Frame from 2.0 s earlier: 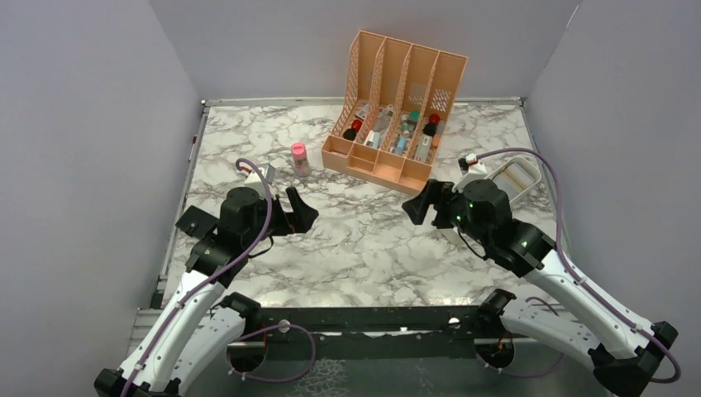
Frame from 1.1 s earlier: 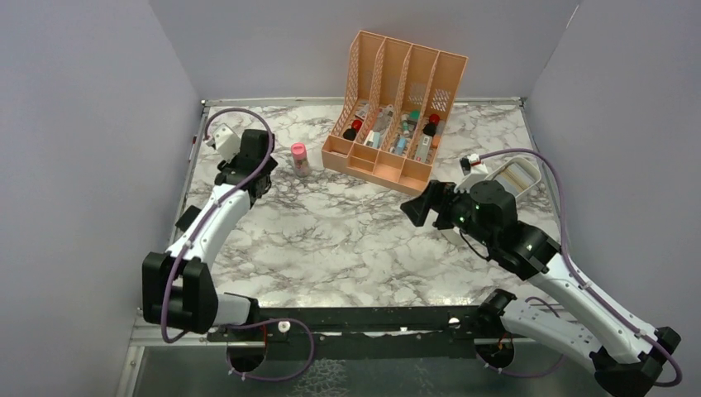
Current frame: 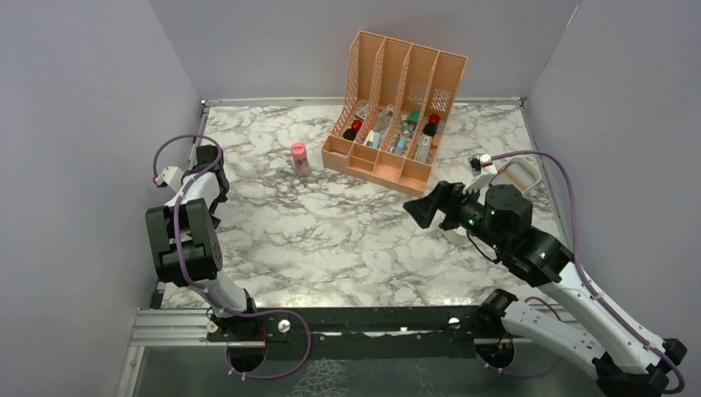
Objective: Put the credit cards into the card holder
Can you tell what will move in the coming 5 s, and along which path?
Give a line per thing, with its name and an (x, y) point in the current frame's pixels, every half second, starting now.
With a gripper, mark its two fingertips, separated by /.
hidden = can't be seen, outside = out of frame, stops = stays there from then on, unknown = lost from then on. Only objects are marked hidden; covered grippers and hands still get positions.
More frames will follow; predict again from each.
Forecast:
black card holder: (197, 223) hidden hidden hidden (197, 223) (197, 223) (197, 223) (199, 221) (220, 220) (258, 221) (298, 222)
robot's left gripper: (193, 226)/(204, 203) (194, 233)/(206, 209) (202, 232)/(213, 212) (236, 219)/(249, 204) (205, 224)/(212, 213) (189, 232)/(198, 220) (194, 232)/(203, 220) (195, 228)/(199, 222) (221, 224)/(221, 223) (279, 220)/(280, 219) (329, 220)/(333, 216)

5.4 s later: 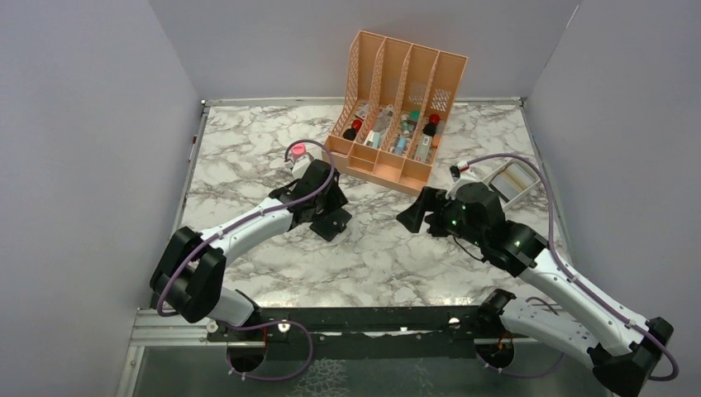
black card holder: (331, 223) (331, 222) (332, 222) (334, 219) (335, 218) (342, 215) (344, 226) (347, 231) (351, 231) stops
robot's left gripper: (327, 209)/(344, 199) (307, 211)/(324, 206) (312, 224)/(328, 221) (317, 225)/(331, 221) (319, 225)/(334, 221) (313, 207)/(329, 204) (310, 208)/(326, 204) (320, 221)/(334, 219) (322, 225)/(337, 223) (327, 225)/(340, 223) (329, 225)/(343, 223)
robot's right gripper: (399, 215)/(424, 217) (379, 222)/(397, 230) (352, 222)/(367, 230) (347, 224)/(359, 230) (357, 222)/(357, 222) (351, 211)/(351, 211) (358, 221)/(358, 221) (386, 235)/(386, 235) stops

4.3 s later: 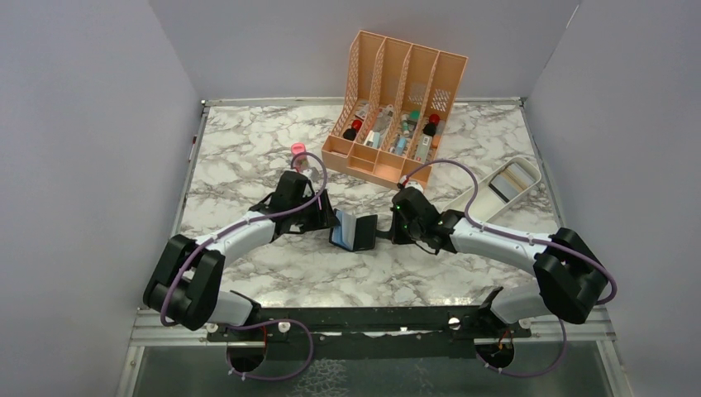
robot's right gripper: (390, 236)/(390, 236) (390, 236)/(390, 236) (389, 237)/(389, 237) (388, 237)/(388, 237) (388, 237)/(388, 237) (390, 238)/(390, 238) (392, 241)/(392, 241) (390, 239)/(390, 239) (384, 237)/(384, 237) (372, 231)/(372, 231) (368, 228)/(368, 228)

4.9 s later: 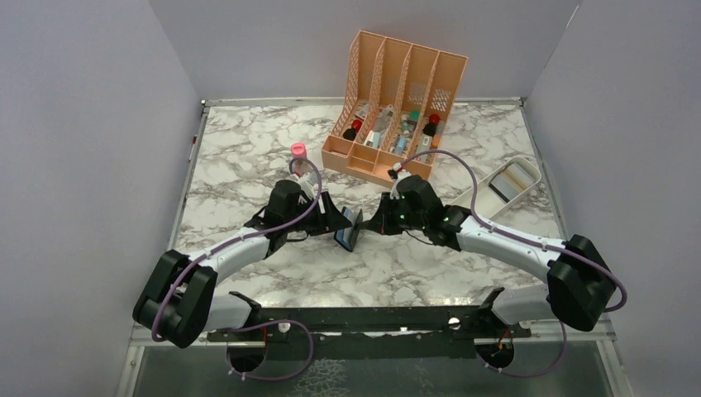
robot's left gripper: (339, 226)/(351, 223) (339, 228)/(348, 227) stops
robot's right gripper: (368, 226)/(368, 226) (378, 236)/(378, 236) (379, 234)/(379, 234) (383, 237)/(383, 237) stops

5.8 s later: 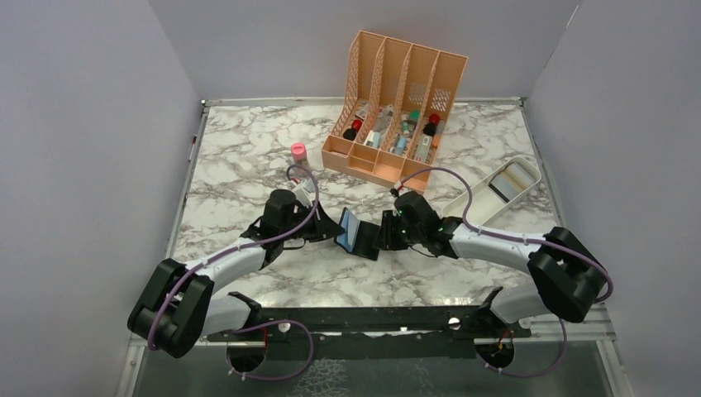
black card holder: (358, 235) (354, 228) (353, 230) (349, 230) (345, 228) (346, 230) (346, 231) (347, 231) (349, 231) (344, 232) (337, 233)
robot's left gripper: (344, 229)/(344, 229) (341, 224)/(341, 224) (339, 226)/(339, 226) (329, 228)/(329, 228) (330, 224)/(330, 224) (333, 225)/(333, 225) (331, 226)/(331, 226) (315, 222)/(326, 219) (319, 213)/(326, 211) (317, 216)/(325, 215) (327, 223)/(328, 223)
robot's right gripper: (373, 244)/(380, 244) (348, 222)/(370, 223) (350, 232)/(372, 231) (372, 238)/(388, 237) (363, 227)/(366, 227) (338, 231)/(338, 231) (347, 234)/(347, 234) (356, 240)/(356, 240) (347, 236)/(347, 236) (337, 231)/(337, 231) (336, 234)/(336, 234)

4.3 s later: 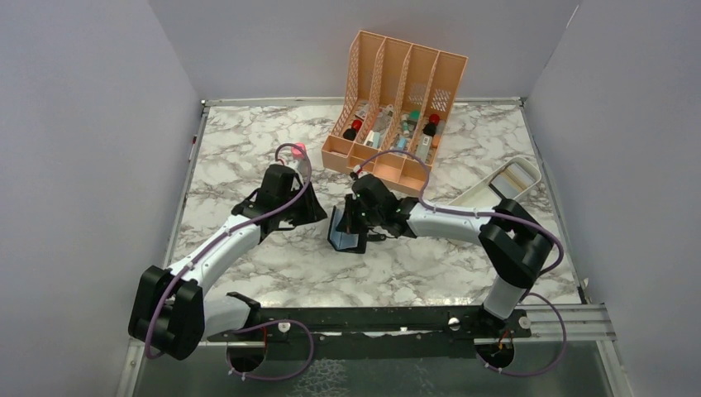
robot's left gripper: (318, 216)/(326, 214) (324, 215)/(327, 214) (325, 231)/(326, 231) (324, 233)/(325, 233) (345, 231)/(345, 230) (340, 237)/(341, 237) (341, 235)/(342, 235) (358, 232)/(359, 232) (365, 236)/(367, 236) (365, 239)/(367, 239) (362, 241)/(364, 241)
robot's right gripper: (338, 229)/(338, 229) (335, 233)/(335, 233) (346, 237)/(346, 237) (355, 241)/(355, 241) (354, 241)/(354, 241) (368, 245)/(368, 245) (368, 244)/(368, 244) (372, 237)/(374, 237) (422, 159)/(430, 158) (490, 157)/(510, 154) (496, 182)/(514, 176)

